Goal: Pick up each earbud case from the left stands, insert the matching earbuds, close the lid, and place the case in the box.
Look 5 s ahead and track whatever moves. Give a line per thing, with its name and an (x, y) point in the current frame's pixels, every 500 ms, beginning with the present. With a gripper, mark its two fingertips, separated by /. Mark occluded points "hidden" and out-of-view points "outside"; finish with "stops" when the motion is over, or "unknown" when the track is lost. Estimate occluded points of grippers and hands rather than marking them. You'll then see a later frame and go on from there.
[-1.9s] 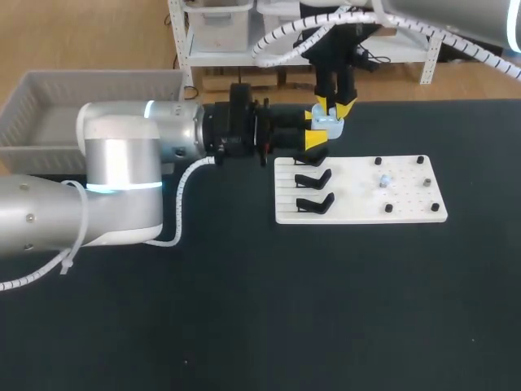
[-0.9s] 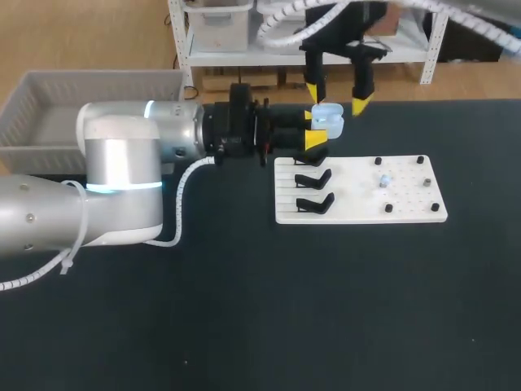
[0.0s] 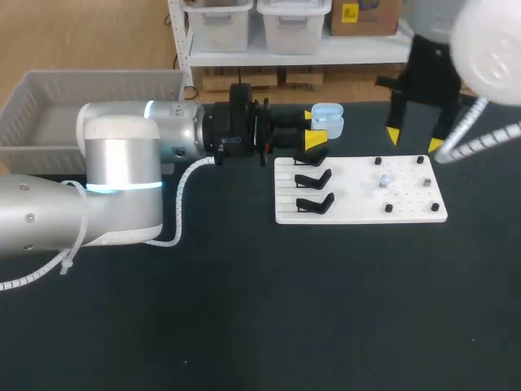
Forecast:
light blue earbud: (384, 181) (384, 181) (384, 181) (384, 181) (384, 181) (384, 181) (384, 181) (384, 181) (384, 181) (385, 178) (390, 167)
robot's right gripper: (400, 142)/(428, 149) (399, 162)/(424, 172) (387, 170)/(408, 179) (377, 174)/(398, 184) (378, 179)/(396, 188) (379, 179)/(395, 187) (378, 180)/(393, 188) (380, 180)/(393, 186) (381, 181)/(390, 186) (381, 179)/(389, 183) (388, 171)/(396, 175)

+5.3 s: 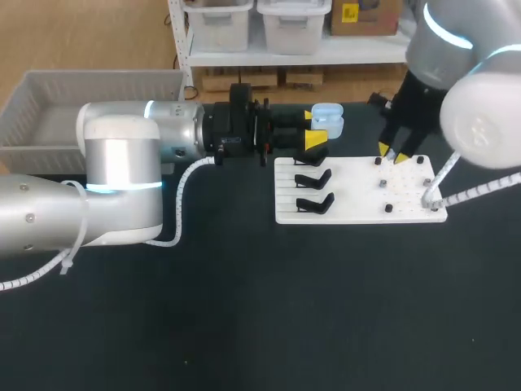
light blue earbud: (391, 156) (387, 121) (359, 101) (340, 102) (332, 108) (331, 111) (329, 113) (326, 114) stops
robot's right gripper: (388, 157)/(396, 161) (383, 121)/(394, 124) (357, 97)/(367, 99) (333, 102)/(344, 103) (327, 108)/(337, 108) (327, 111)/(337, 111) (323, 112)/(333, 112) stops

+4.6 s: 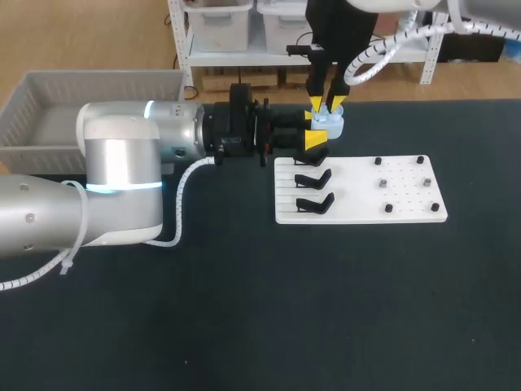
robot's right gripper: (319, 110)/(328, 110) (320, 115)/(330, 114) (318, 119)/(334, 119) (301, 117)/(353, 116) (331, 106)/(386, 111) (340, 116)/(395, 123) (336, 122)/(390, 128) (331, 121)/(386, 127) (332, 120)/(387, 126) (333, 96)/(387, 108) (337, 96)/(389, 109)

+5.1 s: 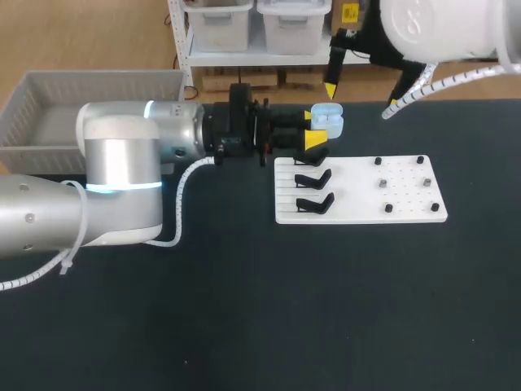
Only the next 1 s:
robot's right gripper: (335, 97)/(387, 110) (332, 107)/(384, 118) (333, 111)/(387, 120)

